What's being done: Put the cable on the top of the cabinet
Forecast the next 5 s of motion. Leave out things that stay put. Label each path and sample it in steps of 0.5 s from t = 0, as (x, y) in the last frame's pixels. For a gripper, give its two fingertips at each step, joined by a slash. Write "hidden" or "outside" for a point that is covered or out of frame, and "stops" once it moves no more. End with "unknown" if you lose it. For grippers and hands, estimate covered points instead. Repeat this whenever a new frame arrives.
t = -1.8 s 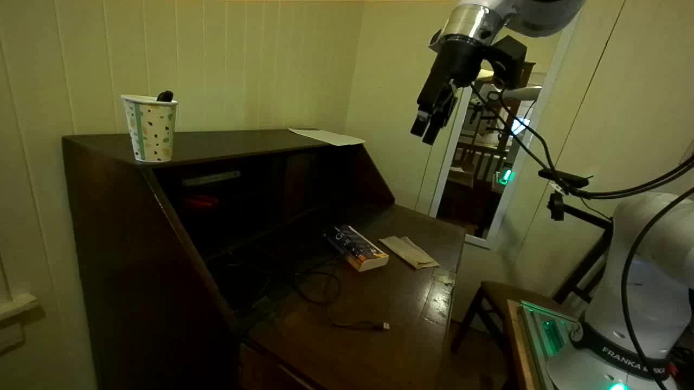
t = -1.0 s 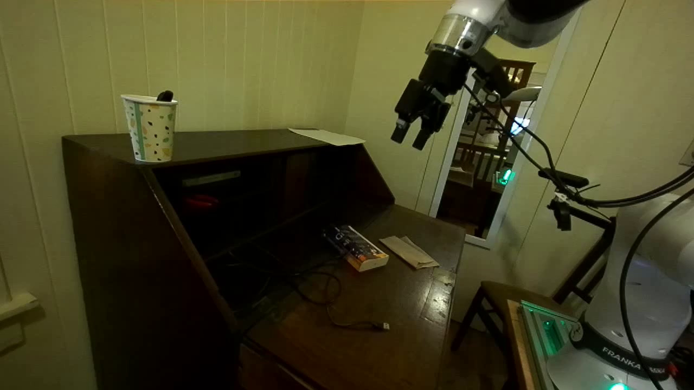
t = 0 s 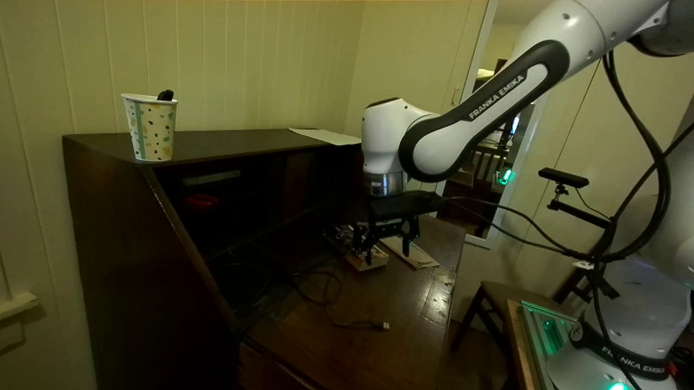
black USB cable: (305, 286) (305, 286) (305, 286) (305, 286) (305, 286) (311, 282) (319, 278) (322, 253) (325, 227) (324, 213) (306, 169)
gripper: (404, 254)/(370, 261) (382, 258)/(348, 264) (367, 248)/(332, 249) (353, 245)/(319, 242) (354, 258)/(321, 256) (348, 265)/(328, 264) (348, 245)/(345, 245) (337, 194)/(336, 193) (351, 112)/(349, 111) (351, 109)/(350, 107) (329, 29)/(328, 27)

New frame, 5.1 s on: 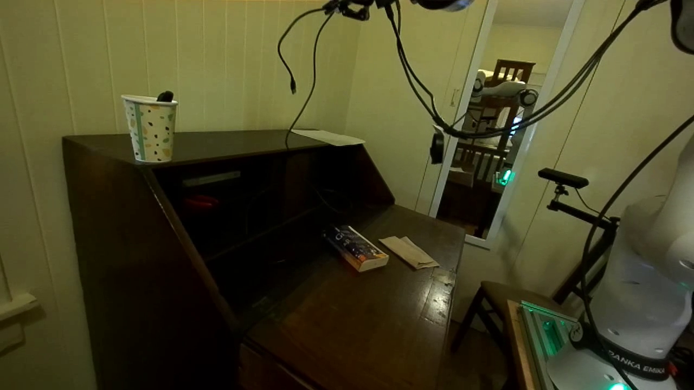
black USB cable: (299, 155) (298, 149) (300, 145) (307, 126) (294, 131) (285, 139) (278, 145) (272, 153) (275, 165) (284, 184) (285, 184)
gripper: (326, 9)/(326, 7) outside outside outside outside outside (252, 13)/(253, 12) (255, 59)/(255, 58) (247, 87)/(247, 86) (248, 98)/(253, 91) (265, 75)/(272, 58)

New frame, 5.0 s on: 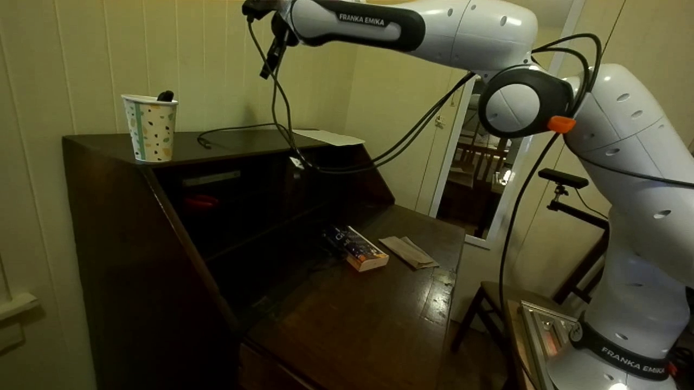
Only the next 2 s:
gripper: (265, 75)/(272, 58) (288, 73)/(291, 56) (321, 89)/(323, 68) (328, 92)/(329, 70) (341, 116)/(341, 97)

